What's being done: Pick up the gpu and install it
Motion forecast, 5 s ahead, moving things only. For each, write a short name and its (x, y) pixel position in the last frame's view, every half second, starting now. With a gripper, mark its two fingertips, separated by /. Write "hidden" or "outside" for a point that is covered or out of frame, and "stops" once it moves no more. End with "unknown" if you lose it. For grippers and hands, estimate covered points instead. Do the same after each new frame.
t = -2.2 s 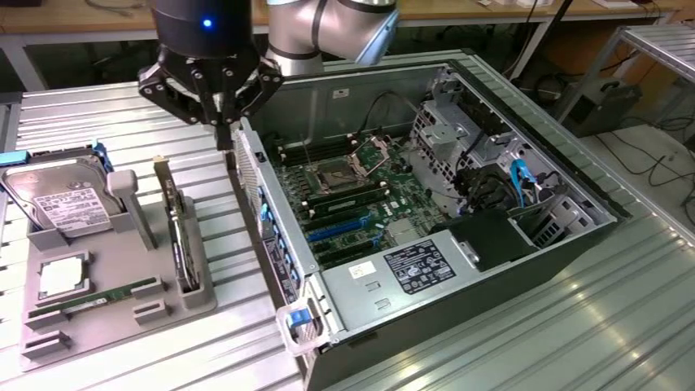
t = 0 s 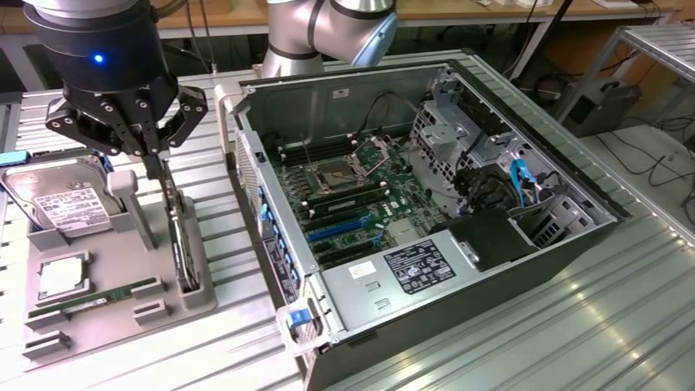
gripper: (160, 176)/(160, 176) (160, 176)/(160, 176) (165, 175)/(154, 177) (176, 174)/(144, 179) (176, 181)/(144, 187) (174, 188)/(143, 193) (173, 194)/(142, 200) (174, 199)/(144, 205) (176, 204)/(146, 209) (179, 210)/(149, 215) (181, 215)/(153, 220)

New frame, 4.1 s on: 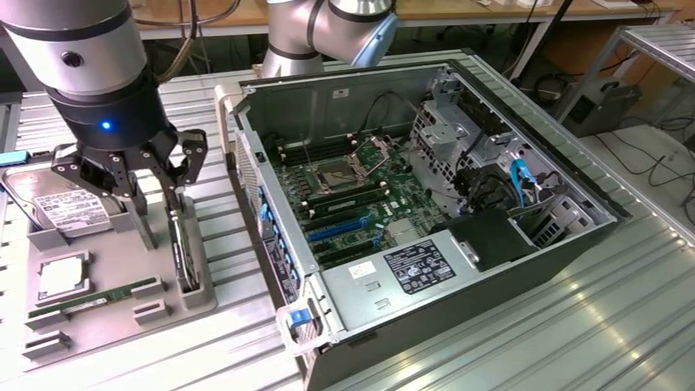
gripper: (177, 205)/(147, 210) (179, 211)/(150, 216) (182, 216)/(153, 221) (185, 223)/(157, 228) (187, 229)/(160, 234) (188, 233)/(161, 237) (189, 235)/(163, 240) stops

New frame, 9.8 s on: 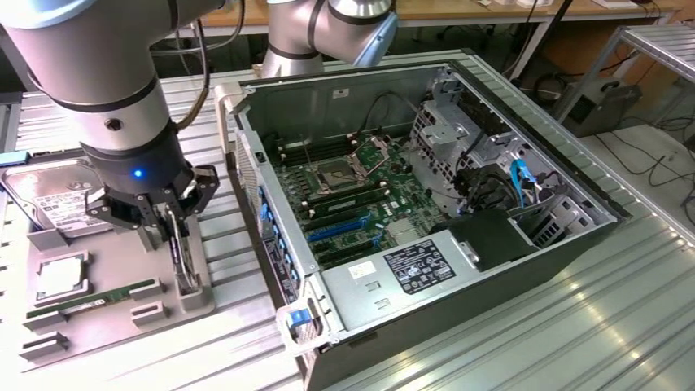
graphics card: (174, 227) (170, 218) (168, 208) (166, 194) (165, 181) (168, 168) (186, 157) (219, 150) (251, 144) (277, 141) (296, 139)
gripper: (184, 233)/(170, 237) (182, 226)/(168, 230) (177, 213)/(163, 217) (172, 196)/(156, 200) (169, 181)/(152, 184) (180, 165)/(162, 169) (200, 151)/(182, 155) (226, 142)/(208, 145) (257, 136)/(241, 139) (282, 132)/(266, 135) (304, 129)/(289, 132)

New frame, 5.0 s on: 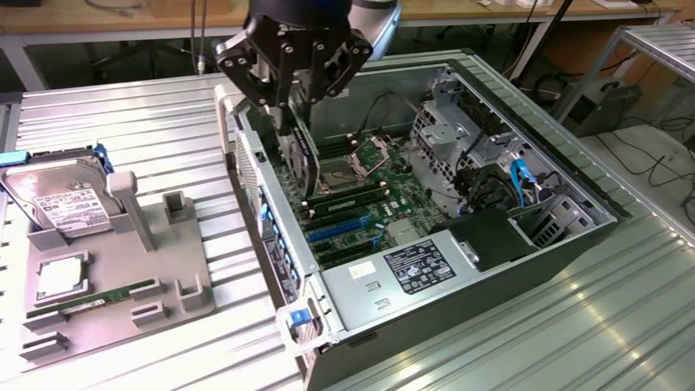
graphics card: (296, 139) (320, 139) (342, 140) (364, 142) (376, 143) (389, 143) stops
gripper: (304, 129)/(289, 132) (326, 131)/(311, 134) (345, 134)/(331, 137) (366, 138)/(353, 140) (385, 140)/(373, 143) (395, 141)/(384, 143) stops

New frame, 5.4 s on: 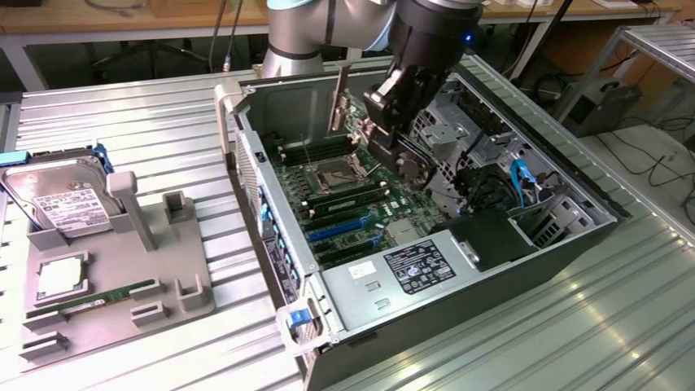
graphics card: (382, 141) (381, 141) (380, 140) (379, 140) (379, 140) (378, 141) (378, 143) (377, 146) (376, 149) (374, 152) (370, 156)
gripper: (395, 140)/(387, 146) (395, 139)/(388, 146) (395, 139)/(389, 146) (395, 139)/(391, 147) (395, 139)/(392, 148) (394, 139)/(392, 148) (392, 140)/(392, 149) (390, 141)/(392, 151) (389, 142)/(392, 152) (387, 144)/(391, 153) (382, 149)/(387, 158)

